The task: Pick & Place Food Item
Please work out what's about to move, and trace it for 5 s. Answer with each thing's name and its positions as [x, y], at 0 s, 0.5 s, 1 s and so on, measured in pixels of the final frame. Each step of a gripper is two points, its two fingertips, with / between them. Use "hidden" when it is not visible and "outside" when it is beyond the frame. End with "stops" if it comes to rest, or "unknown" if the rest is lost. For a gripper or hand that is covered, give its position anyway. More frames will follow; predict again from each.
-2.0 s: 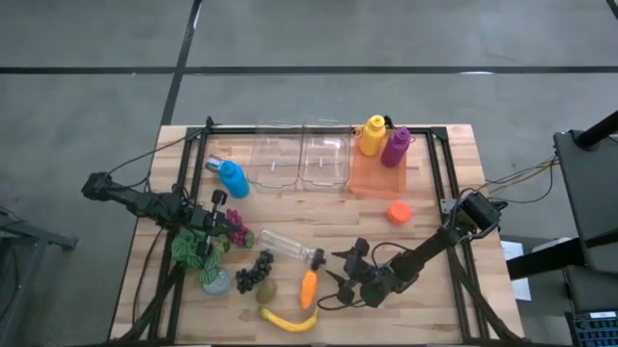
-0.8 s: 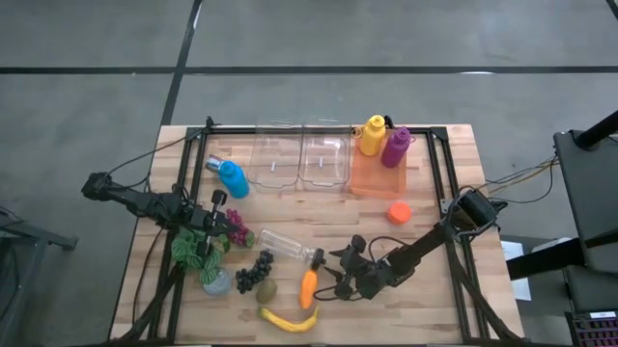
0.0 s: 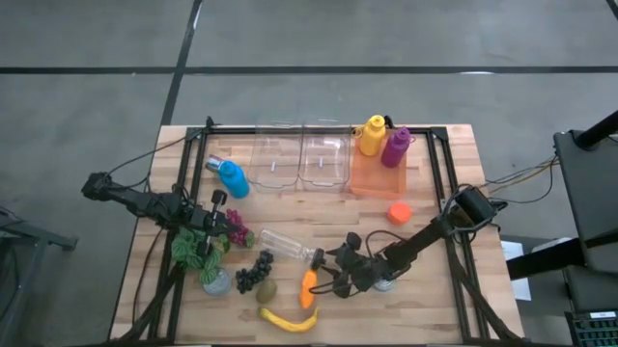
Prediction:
clear bottle with black cap: [291, 248] [291, 248] [291, 247] [292, 247] [292, 247] [291, 247] [291, 247] [291, 247] [295, 244] [311, 234] [344, 224]
robot's right gripper: [321, 266]/[325, 253] [321, 266]/[325, 253] [323, 261]/[325, 255] [322, 263]/[325, 254] [322, 262]/[325, 253] [323, 259]/[324, 255] [323, 259]/[324, 255] [323, 261]/[324, 257] [328, 259]/[330, 254] [345, 248]/[347, 244] [378, 241]/[381, 237]

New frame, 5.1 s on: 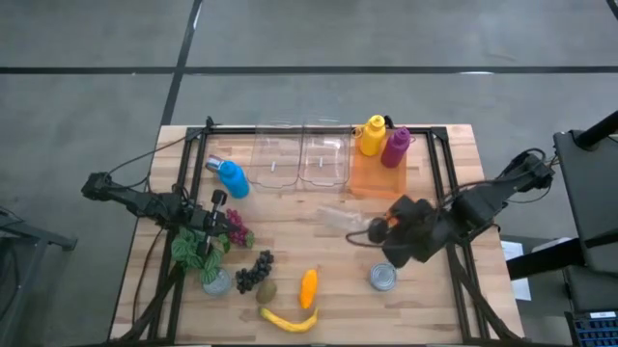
clear bottle with black cap: [351, 222] [374, 202] [383, 189] [396, 181] [402, 178] stops
robot's right gripper: [385, 235]/[388, 232] [405, 213]/[409, 211] [412, 199]/[415, 198] [426, 191]/[430, 192] [430, 189]/[434, 191] [428, 183]/[431, 186] [422, 177]/[425, 182] [416, 176]/[418, 181] stops

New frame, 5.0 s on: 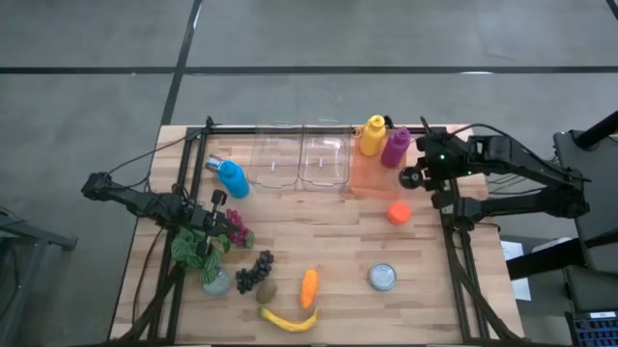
clear bottle with black cap: [405, 175] [405, 173] [396, 173] [388, 172] [382, 172] stops
robot's right gripper: [411, 175]/[413, 181] [412, 170]/[414, 178] [412, 170]/[414, 179] [411, 170]/[414, 179] [410, 170]/[415, 177] [399, 166]/[405, 166] [398, 186]/[404, 181] [400, 201]/[405, 194] stops

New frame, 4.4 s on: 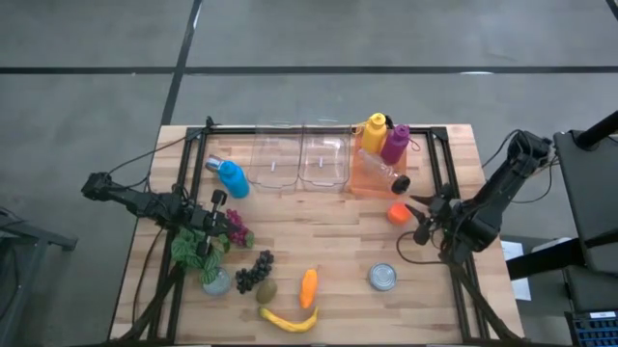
robot's right gripper: [405, 204]/[410, 197] [406, 199]/[411, 192] [394, 206]/[399, 198] [403, 186]/[408, 177] [414, 177]/[418, 171] [413, 190]/[417, 184] [411, 195]/[416, 191] stops

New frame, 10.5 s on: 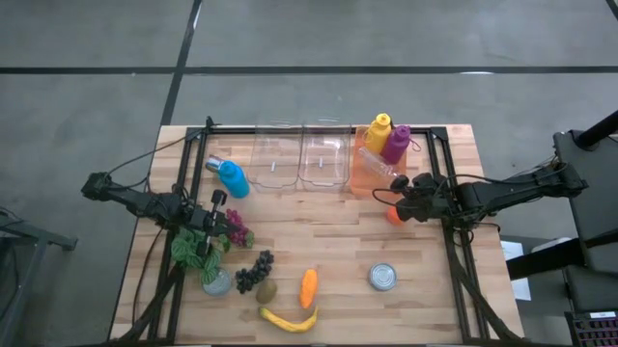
clear bottle with black cap: [381, 170] [381, 170] [381, 171] [392, 175] [398, 174] [388, 164] [384, 163] [385, 164] [390, 173] [394, 177] [395, 178]
robot's right gripper: [402, 191]/[405, 189] [402, 191]/[405, 189] [403, 190]/[406, 188] [415, 192]/[418, 190] [421, 184]/[424, 182] [409, 163]/[412, 161] [406, 163]/[409, 162] [410, 164]/[413, 163] [414, 174]/[417, 173] [419, 177]/[422, 176] [423, 180]/[426, 179]

